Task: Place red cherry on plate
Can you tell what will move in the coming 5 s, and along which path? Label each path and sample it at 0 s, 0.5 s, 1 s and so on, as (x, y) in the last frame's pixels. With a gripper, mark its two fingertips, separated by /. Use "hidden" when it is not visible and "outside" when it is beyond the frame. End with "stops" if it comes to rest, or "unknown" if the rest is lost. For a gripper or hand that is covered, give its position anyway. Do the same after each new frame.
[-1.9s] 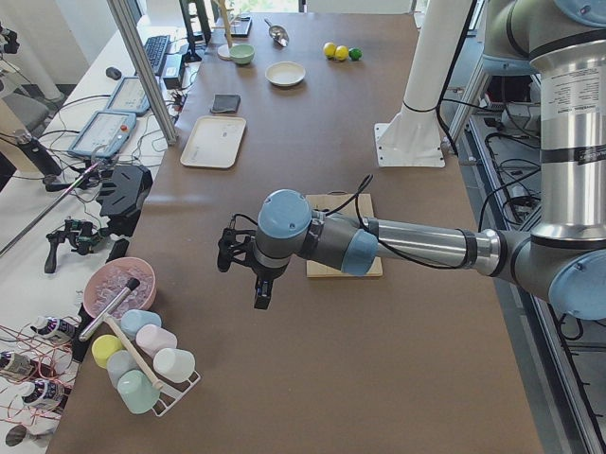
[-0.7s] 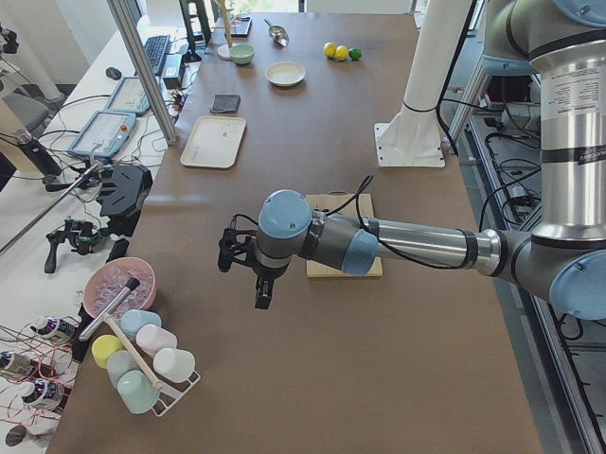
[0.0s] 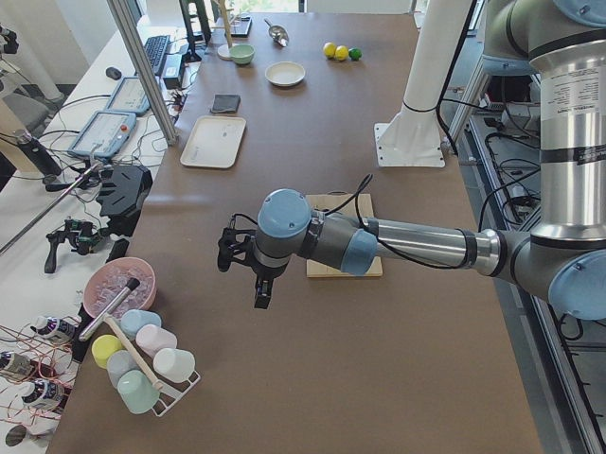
cream round plate: (285, 73) (285, 73) (285, 73) (285, 73) (285, 73) (285, 73) (285, 73) (285, 74) (283, 76) (277, 75) (278, 95)
robot's left gripper: (259, 301)/(264, 266) (258, 300)/(263, 266) (257, 298)/(262, 264) (251, 292)/(259, 258) (241, 280)/(249, 247) (240, 278)/(250, 246) (238, 276)/(249, 244) (239, 277)/(250, 245) (239, 277)/(250, 245) (239, 277)/(250, 244) (239, 284)/(250, 251)
robot's right gripper: (304, 5)/outside (303, 7)/(304, 0) (299, 18)/(299, 10) (294, 36)/(294, 29) (291, 48)/(292, 41) (285, 62)/(287, 55) (287, 68)/(288, 61) (288, 68)/(288, 66) (287, 63)/(287, 63) (279, 60)/(279, 60) (279, 85)/(279, 85)

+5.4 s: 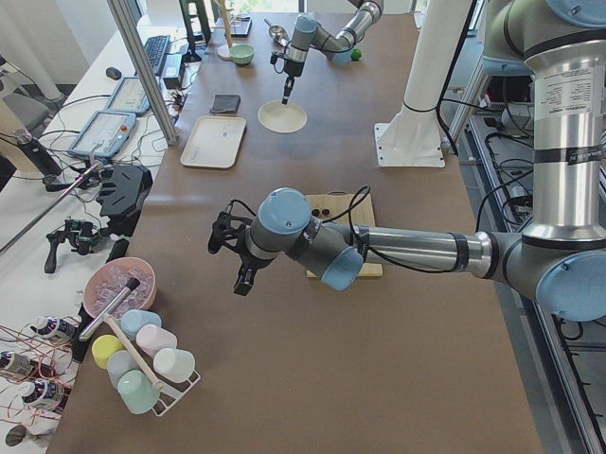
cream round plate: (282, 116) (290, 131) (294, 139) (295, 142) stops
robot's left gripper: (238, 286)/(249, 254) (237, 286)/(248, 253) (237, 280)/(246, 247) (243, 268)/(249, 237) (258, 243)/(261, 217) (279, 222)/(281, 199) (305, 209)/(306, 190) (320, 210)/(321, 195) (322, 214)/(323, 202) (322, 216)/(323, 206) (322, 215)/(322, 211)
robot's right gripper: (285, 105)/(285, 105) (295, 122)/(295, 121) (297, 127)/(297, 126) (298, 128)/(299, 128) (298, 128)/(298, 126) (288, 114)/(292, 107) (278, 90)/(282, 84) (273, 82)/(277, 75) stops

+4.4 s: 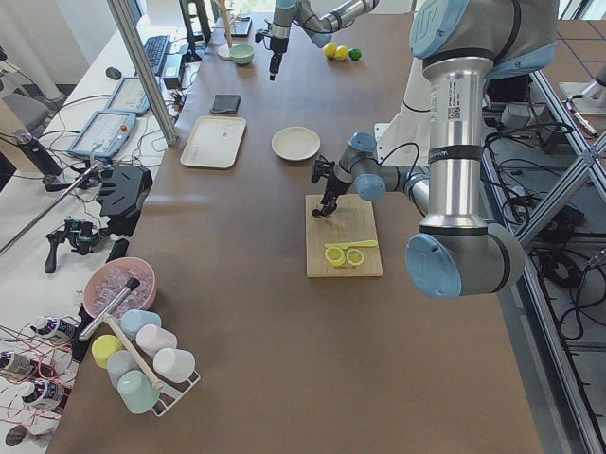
dark red cherry: (315, 213) (315, 213) (310, 198) (301, 174) (293, 156) (288, 145) (287, 142) (290, 147) hidden hidden hidden
dark red cherry: (326, 212) (326, 212) (320, 196) (310, 171) (303, 152) (297, 141) (296, 139) (299, 147) hidden hidden hidden
robot's left gripper: (322, 216)/(323, 205) (322, 215)/(322, 210) (321, 211)/(322, 209) (311, 189)/(311, 187) (300, 145)/(300, 143) (292, 133)/(292, 132) (294, 140)/(294, 139) (295, 148)/(295, 142) (279, 150)/(283, 136) (246, 170)/(254, 155) (212, 214)/(223, 196)
robot's right gripper: (273, 82)/(277, 75) (273, 83)/(277, 76) (271, 79)/(275, 73) (267, 56)/(270, 48) (281, 34)/(282, 26) (295, 24)/(295, 15) (297, 23)/(297, 14) (296, 22)/(296, 14) (298, 24)/(299, 16) (302, 25)/(303, 17) (296, 21)/(296, 14)

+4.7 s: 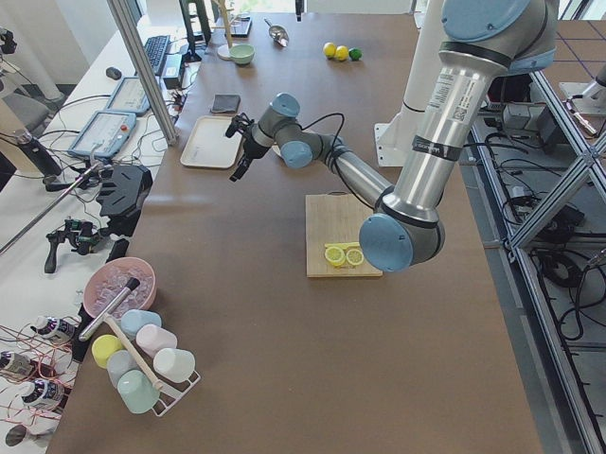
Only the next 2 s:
robot's left gripper: (232, 181)/(241, 165) (208, 235)/(219, 215) (227, 297)/(238, 268) (235, 313)/(245, 281) (234, 312)/(244, 281)

